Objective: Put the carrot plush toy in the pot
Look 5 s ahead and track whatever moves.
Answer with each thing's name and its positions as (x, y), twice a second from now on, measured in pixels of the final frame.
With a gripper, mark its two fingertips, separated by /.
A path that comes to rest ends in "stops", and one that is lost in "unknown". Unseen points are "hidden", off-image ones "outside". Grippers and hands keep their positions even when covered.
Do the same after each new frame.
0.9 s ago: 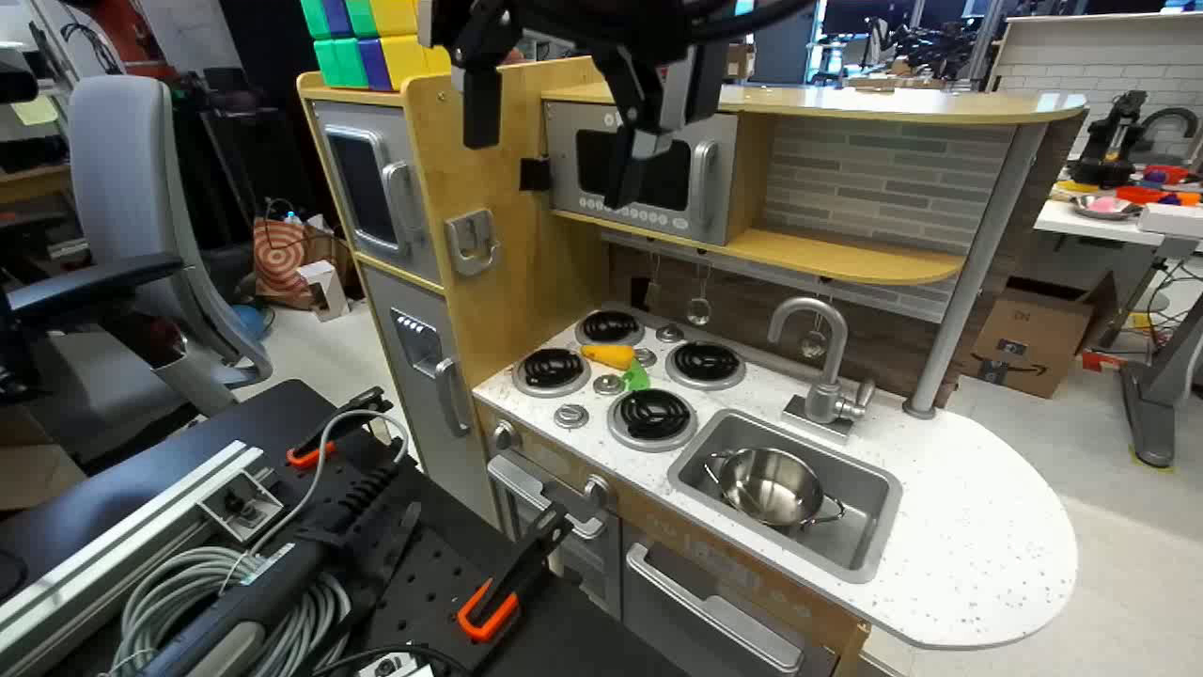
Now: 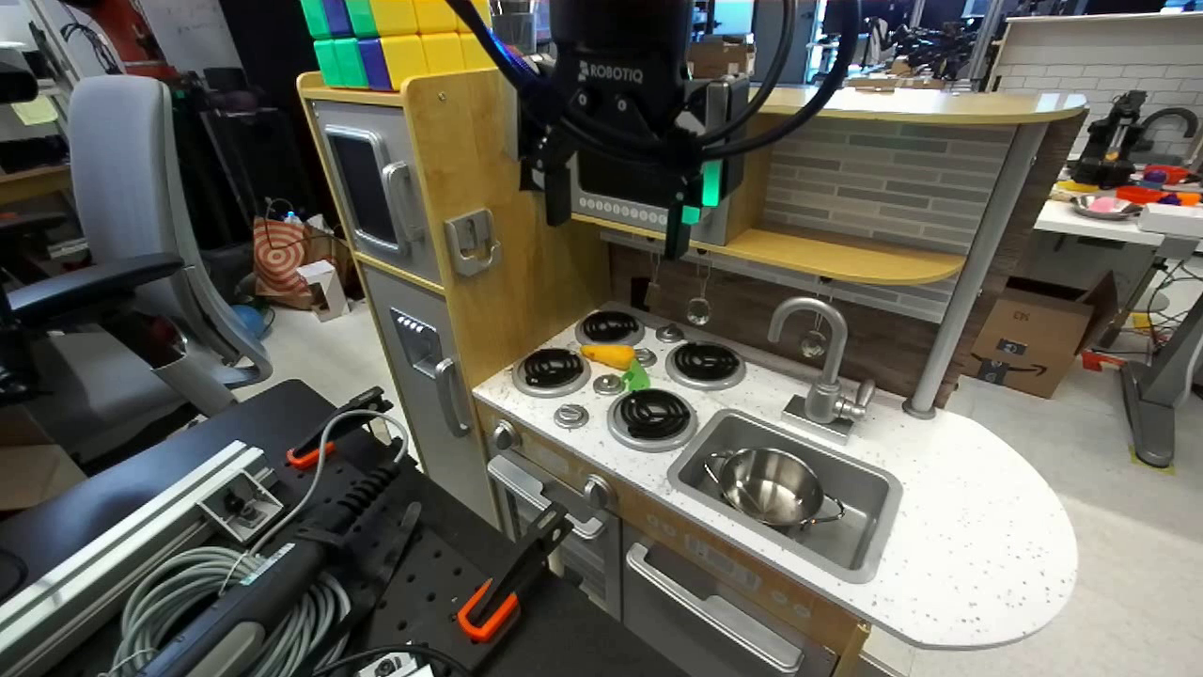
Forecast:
gripper: (673, 258)/(565, 227) (661, 271)/(573, 244) (641, 252)/(556, 223) (673, 268)/(606, 237) (664, 337)/(634, 297) (644, 357)/(640, 318) (641, 362)/(640, 323) (608, 378)/(617, 342) (596, 369)/(608, 334) (607, 387)/(621, 351) (635, 375)/(651, 337)

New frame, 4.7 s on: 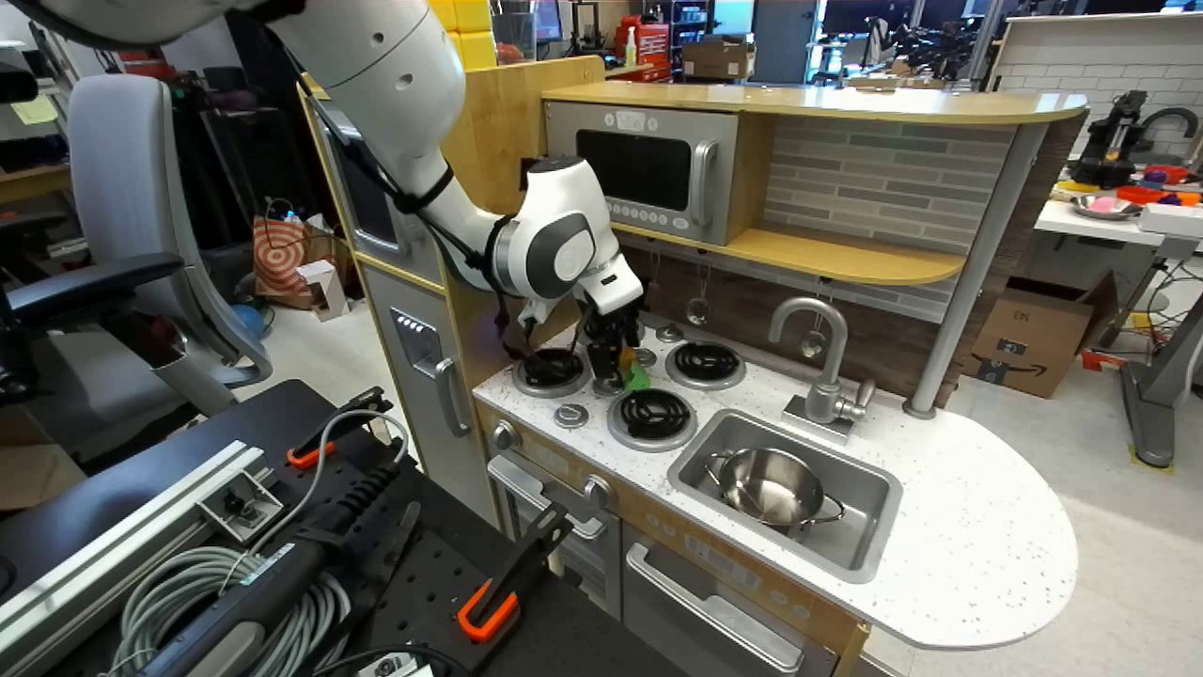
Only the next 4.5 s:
orange carrot plush toy: (617, 361) (617, 361) (617, 361) (618, 360) (620, 359) (622, 359) (665, 359) (758, 401) (811, 438) (791, 489)
gripper: (620, 383)/(635, 346) (639, 371)/(657, 333) (634, 358)/(655, 321) (620, 364)/(645, 329) (622, 363)/(638, 342) (628, 361)/(633, 354) (665, 355)/(669, 349) (760, 391)/(765, 384) (827, 443)/(836, 432) (797, 439)/(828, 399)

